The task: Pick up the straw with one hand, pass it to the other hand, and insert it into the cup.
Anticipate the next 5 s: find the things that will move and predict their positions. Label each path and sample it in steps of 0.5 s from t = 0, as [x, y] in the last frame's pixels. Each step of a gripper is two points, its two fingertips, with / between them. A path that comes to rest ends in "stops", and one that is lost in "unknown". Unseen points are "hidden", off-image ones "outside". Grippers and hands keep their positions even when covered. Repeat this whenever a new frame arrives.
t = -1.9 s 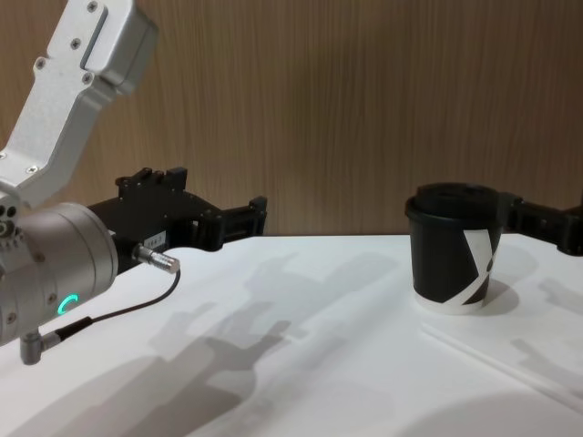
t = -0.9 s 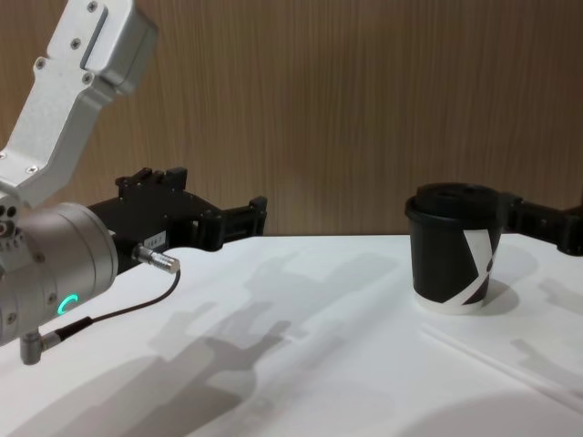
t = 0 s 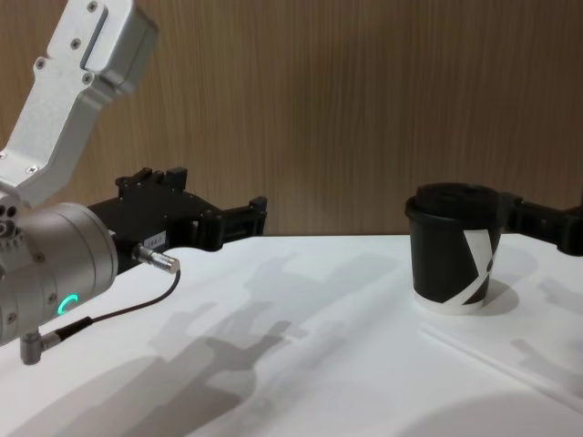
right gripper: [503, 208]/[581, 197] [506, 211]/[581, 199] [510, 232]/[581, 211] [510, 260]/[580, 231] [503, 302]/[573, 263] [499, 347]/[565, 298] [504, 367]/[567, 318] [508, 388]/[569, 339] [510, 407]/[570, 357] [508, 412]/[567, 365] [507, 412]/[567, 373]

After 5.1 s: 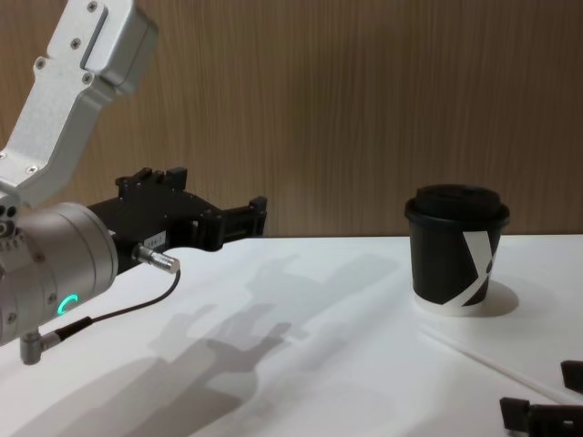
white straw: [508, 371] [508, 372] [508, 373] [508, 374] [508, 375] [508, 376] [507, 379] [507, 383] [507, 373] [508, 346] [504, 297]
right gripper: [507, 412]/[567, 374] [510, 409]/[563, 376] [514, 406]/[559, 378] [518, 404]/[556, 380] [522, 403]/[554, 382] [526, 402]/[552, 385] [530, 401]/[550, 388] [534, 401]/[548, 391] [536, 388]/[547, 381] [536, 358]/[545, 353] [531, 308]/[539, 304]

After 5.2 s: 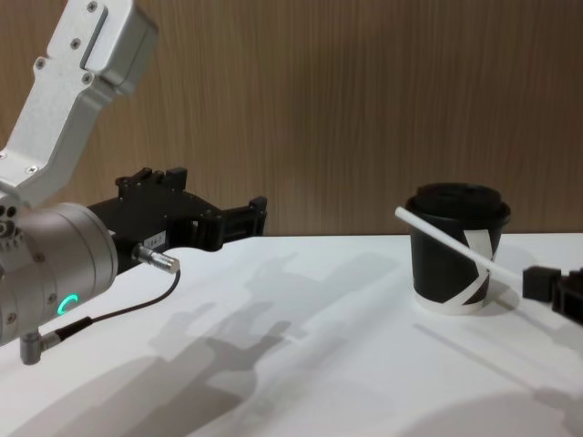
white straw: [501, 272] [493, 248] [484, 224] [480, 212] stops
left gripper: [179, 178]/[260, 210] [181, 179]/[261, 211] [182, 179]/[262, 211] [193, 180]/[273, 208] [212, 170]/[290, 186] [241, 145]/[313, 141] [277, 136]/[341, 105] [315, 146]/[375, 102] [340, 164]/[397, 113] [362, 183]/[415, 125] [383, 194]/[431, 131]
right gripper: [528, 283]/[536, 280] [515, 256]/[523, 253] [503, 229]/[510, 226] [496, 217]/[503, 213] stops

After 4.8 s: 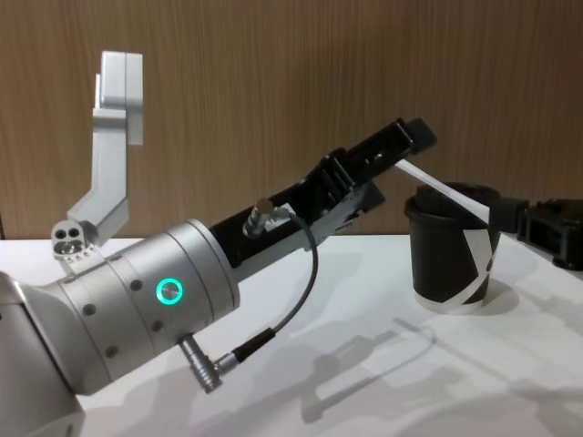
white straw: [479, 210] [479, 210] [479, 210] [479, 208] [476, 203] [475, 202] [479, 195] [482, 188] [488, 135] [496, 73] [488, 35]
left gripper: [375, 195]/[425, 133] [394, 194]/[439, 127] [415, 182]/[457, 114] [435, 164]/[467, 110] [445, 148]/[456, 125] [447, 144]/[450, 135] [450, 132]/[454, 124] [454, 120]/[457, 113] [470, 53]/[475, 49] [484, 0]/[490, 0] outside
right gripper: [494, 215]/[501, 212] [494, 215]/[501, 212] [494, 215]/[501, 212] [494, 215]/[501, 212] [494, 215]/[501, 212] [492, 216]/[502, 212] [475, 220]/[511, 208] [457, 224]/[519, 205] stops

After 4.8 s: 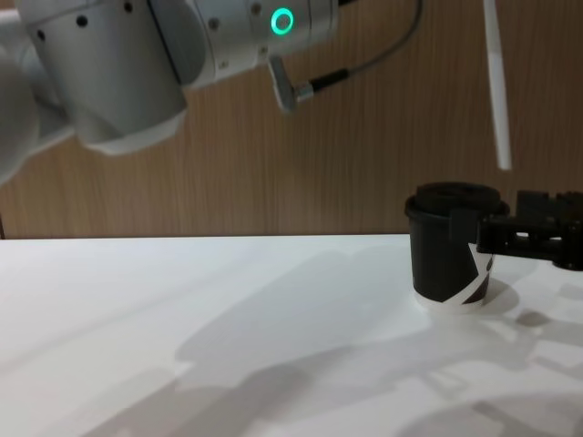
white straw: [493, 35] [480, 36] [467, 36] [473, 52] [476, 70] [479, 89] [482, 107] [483, 130] [482, 158] [481, 181] [481, 181]
left gripper: outside outside outside outside outside outside [495, 5]/[507, 5] [495, 8]/[517, 12] [482, 11]/[533, 18] [462, 18]/[539, 28] [419, 40]/[500, 52]
right gripper: [455, 226]/[522, 204] [455, 226]/[522, 204] [455, 226]/[522, 204] [455, 226]/[522, 204] [455, 226]/[522, 204] [455, 226]/[522, 204] [455, 226]/[522, 204] [455, 226]/[522, 204] [455, 225]/[522, 203] [457, 223]/[525, 201] [463, 216]/[535, 196]

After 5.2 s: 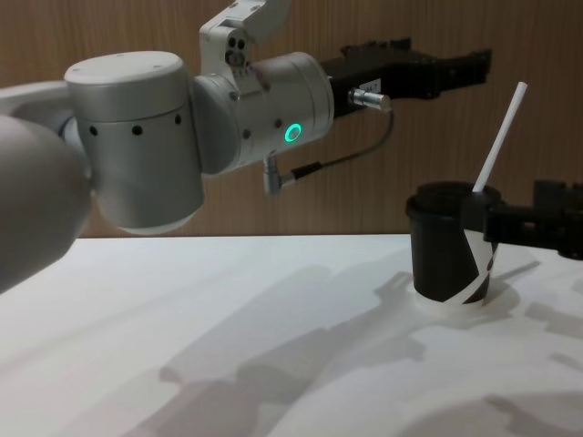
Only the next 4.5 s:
left gripper: [403, 49]/[485, 62] [388, 60]/[472, 79] [377, 76]/[461, 97] [363, 94]/[446, 119] [347, 114]/[431, 142] [341, 129]/[425, 156] [340, 136]/[424, 162] stops
right gripper: [465, 214]/[539, 194] [486, 210]/[562, 185] [498, 176]/[573, 151] [497, 161]/[571, 136] [492, 157]/[565, 131] [480, 156]/[553, 129] [473, 156]/[546, 127] stops

